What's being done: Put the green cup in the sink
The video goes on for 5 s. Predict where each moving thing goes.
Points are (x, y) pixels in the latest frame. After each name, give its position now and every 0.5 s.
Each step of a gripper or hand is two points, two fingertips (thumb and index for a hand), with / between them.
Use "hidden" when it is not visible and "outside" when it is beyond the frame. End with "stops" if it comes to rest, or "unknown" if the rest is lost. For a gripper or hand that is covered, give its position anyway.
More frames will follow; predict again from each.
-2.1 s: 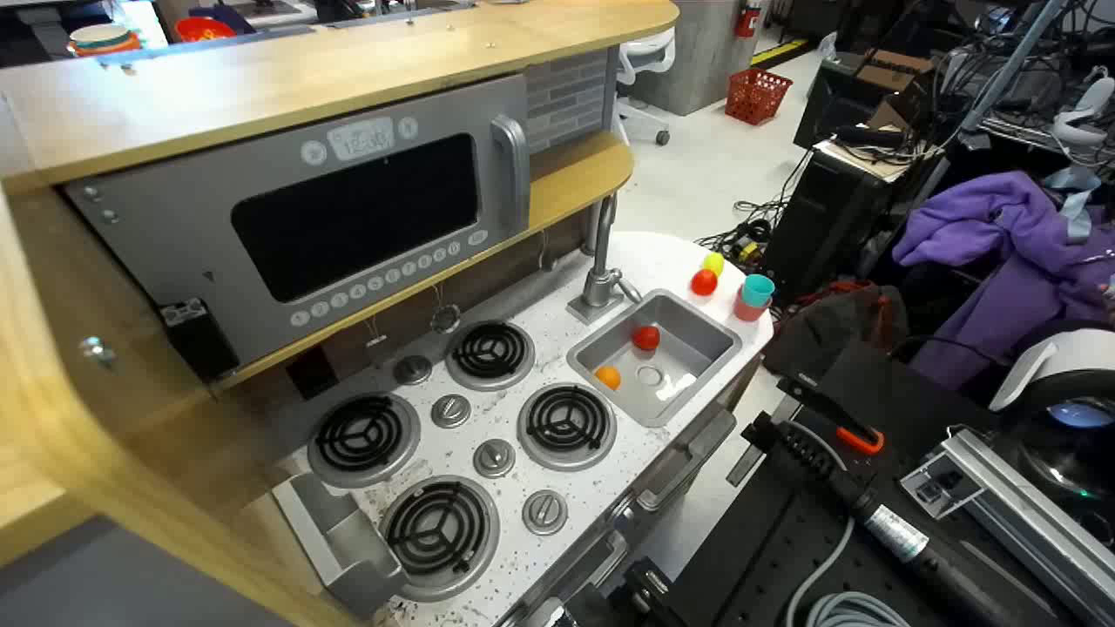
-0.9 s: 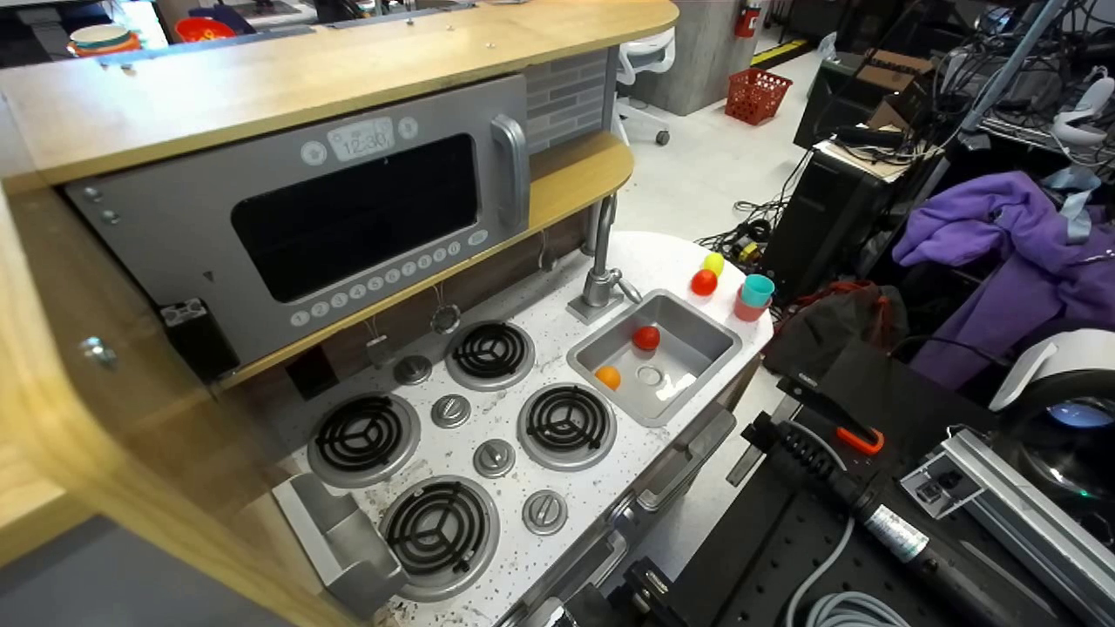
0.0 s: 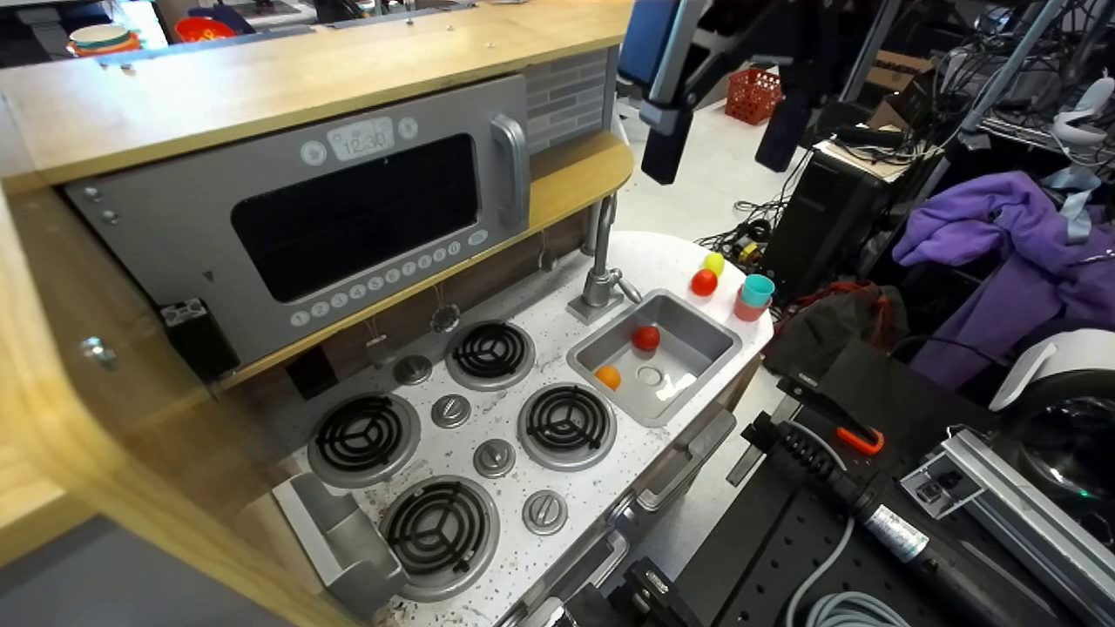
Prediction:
human hand: outside outside outside outside outside outside (1113, 253)/(1105, 266) (1110, 249)/(1091, 268) (1095, 263)/(1081, 279) (1086, 270)/(1074, 287) (1081, 275)/(1070, 292)
gripper: (771, 159)/(668, 169) (756, 155)/(673, 173) (795, 166)/(728, 185) (793, 173)/(739, 193) (757, 196)/(714, 221) (764, 213)/(730, 244) (776, 238)/(744, 269) (781, 261)/(750, 290) (770, 269)/(740, 298) (761, 279)/(732, 308) (758, 285)/(729, 314)

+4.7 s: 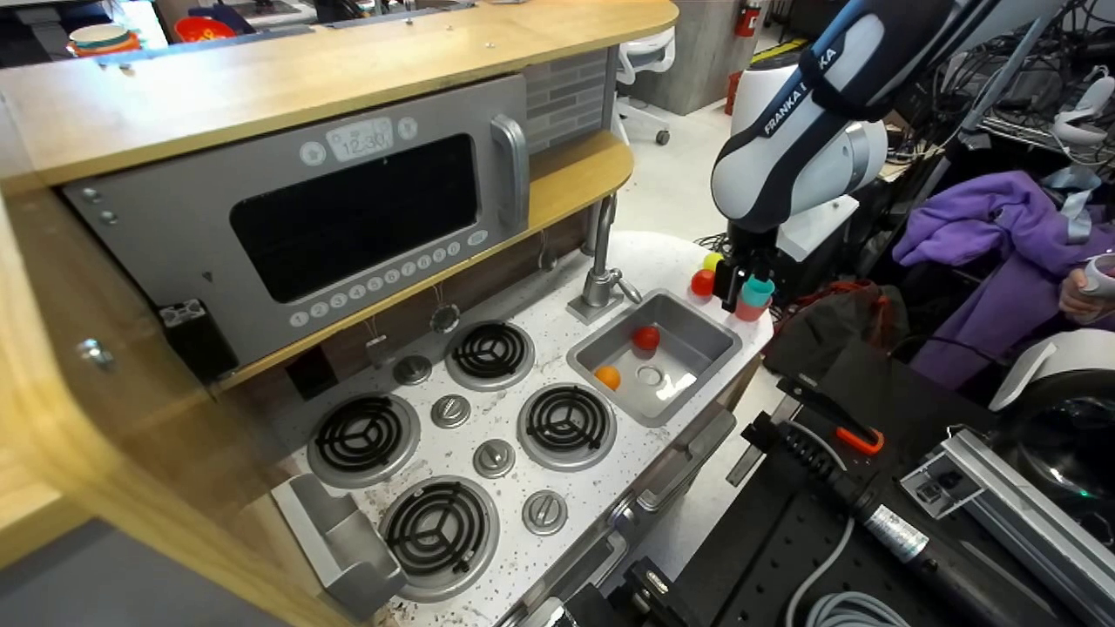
green cup: (754, 294) (754, 294) (754, 296) (756, 296) (761, 283) (750, 264) (716, 273) (666, 325) (645, 364) (658, 379) (648, 384)
human hand: (1082, 273)/(1070, 291) (1080, 276)/(1070, 294) (1091, 268)/(1079, 287) (1109, 268)/(1103, 283) outside outside (1108, 279)/(1086, 294) (1099, 310)/(1057, 322) (1094, 324)/(1047, 329) outside outside
gripper: (760, 281)/(730, 310) (757, 291)/(730, 318) (749, 304)/(739, 314) (749, 305)/(748, 306) (755, 294)/(753, 296) (756, 253)/(754, 254) (712, 271)/(710, 272) (657, 330)/(656, 331) (635, 372)/(634, 374) (653, 383)/(652, 384) (643, 385)/(642, 387)

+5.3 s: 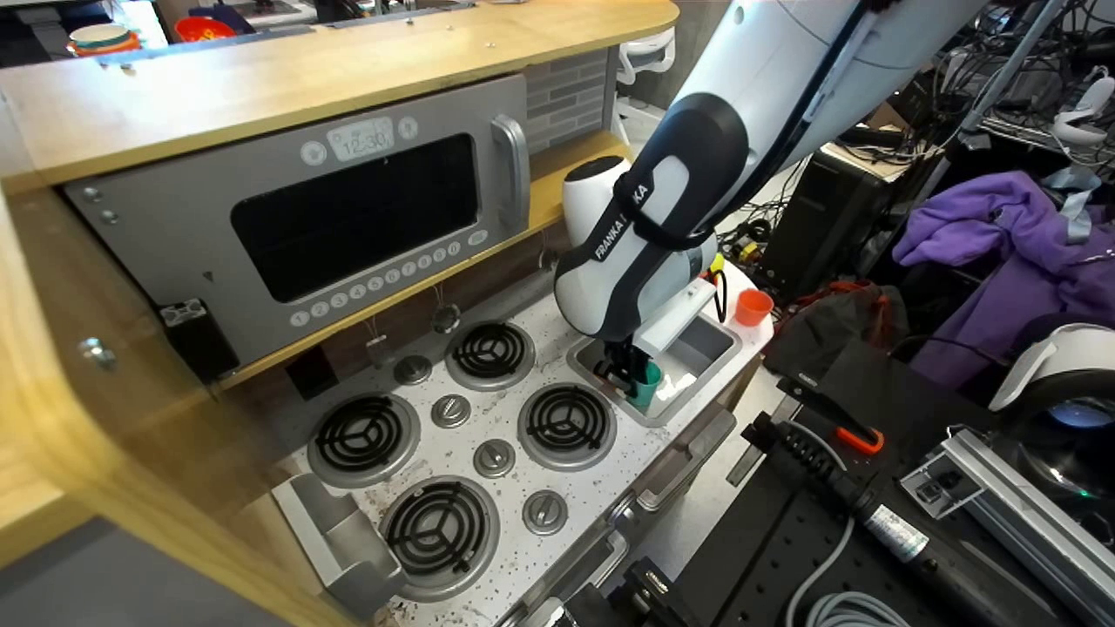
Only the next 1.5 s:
gripper: (640, 383)/(632, 393) (659, 372)/(635, 404) (706, 359)/(675, 400) (753, 341)/(714, 377)

